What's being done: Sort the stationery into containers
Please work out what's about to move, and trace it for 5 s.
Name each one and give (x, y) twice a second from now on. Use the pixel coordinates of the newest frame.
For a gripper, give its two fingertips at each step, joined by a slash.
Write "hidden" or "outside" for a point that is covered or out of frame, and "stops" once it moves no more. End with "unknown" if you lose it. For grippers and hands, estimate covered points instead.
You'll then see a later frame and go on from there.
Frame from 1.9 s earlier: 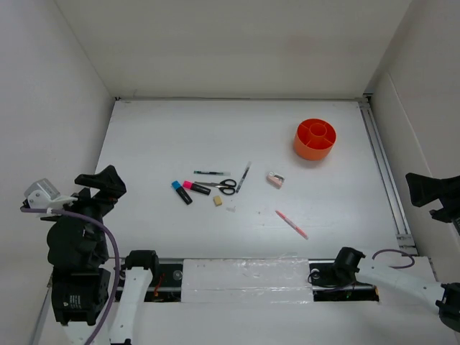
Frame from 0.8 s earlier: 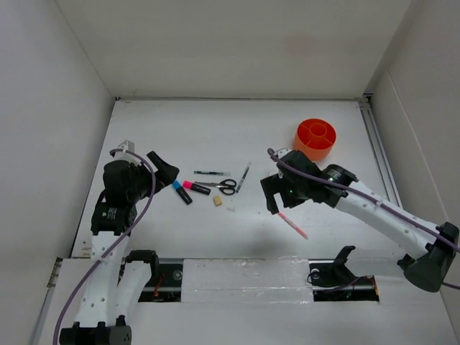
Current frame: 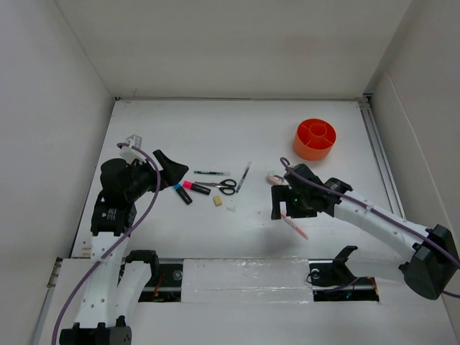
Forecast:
pink pen: (291, 224) (291, 224) (291, 225) (290, 225) (291, 223) (292, 222) (288, 210) (284, 203) (291, 191) (307, 180) (322, 181)
robot's left gripper: (166, 172)/(186, 166) (170, 172)/(190, 169) (172, 172)/(191, 169) (171, 172)/(191, 170) (171, 172)/(190, 170) (171, 172)/(190, 170) (171, 172)/(190, 170) (171, 172)/(191, 169) (197, 136)/(223, 128) (225, 182)/(248, 164) (225, 215)/(243, 196)
robot's right gripper: (273, 217)/(296, 216) (279, 222)/(303, 224) (280, 226)/(304, 228) (284, 230)/(301, 232) (291, 232)/(295, 232) (293, 231)/(293, 231) (290, 227)/(291, 227) (281, 214)/(281, 214) (290, 191)/(291, 191) (305, 190)/(305, 190) (319, 189)/(319, 189)

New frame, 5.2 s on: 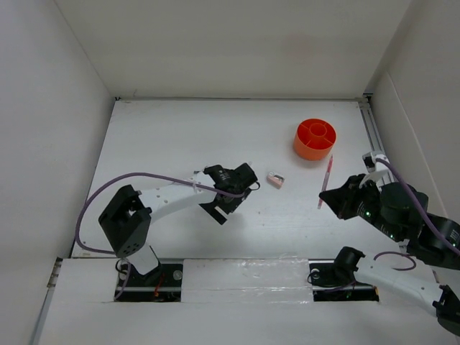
pink pen: (326, 182) (318, 188) (315, 189) (316, 189) (316, 189) (316, 190) (310, 193) (274, 202) (240, 198) (236, 197) (233, 196)
clear pen cap: hidden hidden (231, 209) (231, 209) hidden hidden hidden (227, 138) (222, 141) (223, 148) (223, 155)
robot's left gripper: (226, 218)/(243, 199) (220, 219)/(233, 203) (219, 215)/(229, 202) (222, 212)/(229, 204) (224, 215)/(231, 207) (227, 213)/(229, 211) (238, 203)/(239, 202) (230, 137)/(231, 137) (220, 140)/(221, 140) (225, 157)/(226, 157) (224, 157)/(225, 157)
robot's right gripper: (321, 192)/(321, 192) (314, 198)/(315, 198) (312, 200)/(313, 200) (312, 200)/(312, 200) (313, 200)/(314, 200) (313, 201)/(313, 201) (312, 202)/(312, 202) (268, 214)/(268, 214) (236, 212)/(236, 212) (232, 216)/(232, 216) (232, 208)/(232, 207)

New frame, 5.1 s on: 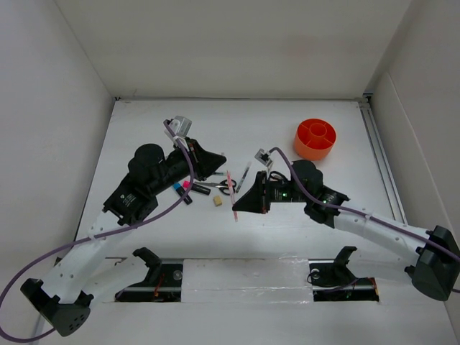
pink pen: (232, 196) (230, 193) (228, 192) (228, 192) (227, 192) (228, 192) (228, 191) (229, 189) (229, 186) (230, 184) (232, 184)
robot's right gripper: (232, 207)/(232, 207) (231, 206)/(231, 206) (229, 204)/(229, 204) (228, 204)/(229, 204) (228, 204)/(228, 204) (228, 203)/(228, 203) (228, 202)/(229, 202) (229, 202)/(229, 202) (229, 199)/(229, 198) (228, 195)/(228, 195) (231, 195)/(231, 195)

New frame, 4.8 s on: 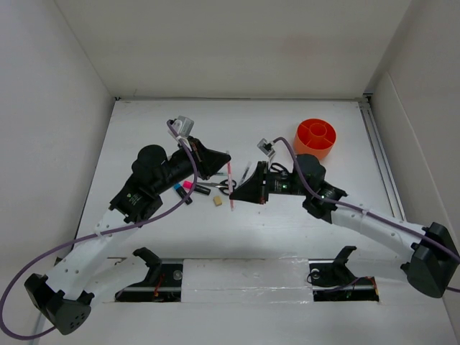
pink pen: (230, 184) (236, 185) (238, 184) (237, 183) (237, 183) (235, 183) (234, 183) (232, 170) (270, 134) (305, 106) (317, 110)
clear pen cap: (228, 155) (232, 157) (234, 157) (235, 157) (234, 157) (234, 158) (235, 158) (234, 143) (276, 113) (313, 89) (325, 94)
robot's left gripper: (229, 156)/(230, 156) (234, 159)/(235, 159) (236, 158)/(237, 159) (236, 158)/(236, 159) (235, 158)/(236, 159) (235, 159)/(236, 159) (236, 159)/(236, 160) (231, 162)/(242, 168) (196, 133)/(217, 132) (169, 174)/(196, 169) (168, 172)/(197, 168)
robot's right gripper: (229, 194)/(229, 194) (237, 196)/(238, 196) (237, 194)/(237, 194) (237, 192)/(237, 192) (236, 191)/(236, 191) (234, 192)/(234, 192) (231, 193)/(231, 192) (227, 182)/(227, 182) (234, 163)/(234, 163) (310, 112)/(310, 112) (324, 116)/(325, 116)

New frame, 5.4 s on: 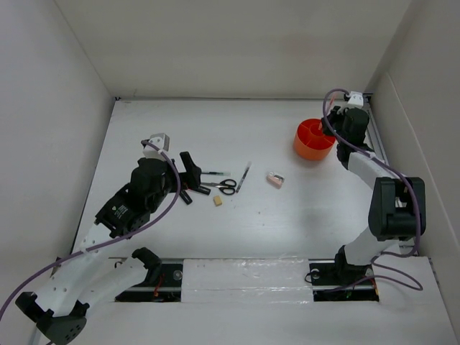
pink pen: (326, 113) (325, 114) (324, 113) (325, 112) (327, 113) (332, 113) (340, 110) stops
clear pen cap: (333, 98) (332, 97) (331, 97) (331, 95) hidden (324, 106) (329, 102) (332, 100) stops
robot's left gripper: (172, 171)/(199, 169) (174, 171)/(201, 169) (173, 170)/(200, 169) (173, 170)/(201, 169) (173, 170)/(200, 169) (172, 170)/(200, 169) (167, 169)/(195, 165) (164, 171)/(192, 166) (160, 172)/(188, 165) (161, 172)/(190, 166) (163, 172)/(192, 166)
robot's right gripper: (323, 119)/(324, 119) (321, 121)/(321, 121) (321, 119)/(321, 119) (320, 122)/(321, 122) (318, 123)/(322, 124) (320, 124)/(320, 124) (324, 107)/(334, 109) (329, 92)/(352, 99) (342, 71)/(364, 80) (333, 96)/(353, 101) (335, 107)/(355, 107)

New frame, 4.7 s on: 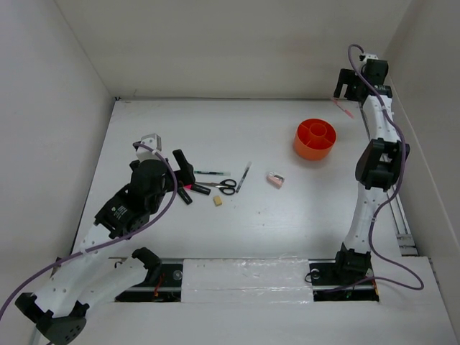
robot's right gripper: (335, 93)/(356, 96) (335, 109)/(356, 107) (335, 113)/(354, 109) (344, 108)/(363, 105) (343, 106)/(362, 105) (342, 107)/(361, 107) (340, 119)/(357, 118) (340, 118)/(356, 117) (338, 117)/(353, 115) (340, 117)/(356, 116) (344, 118)/(351, 118)

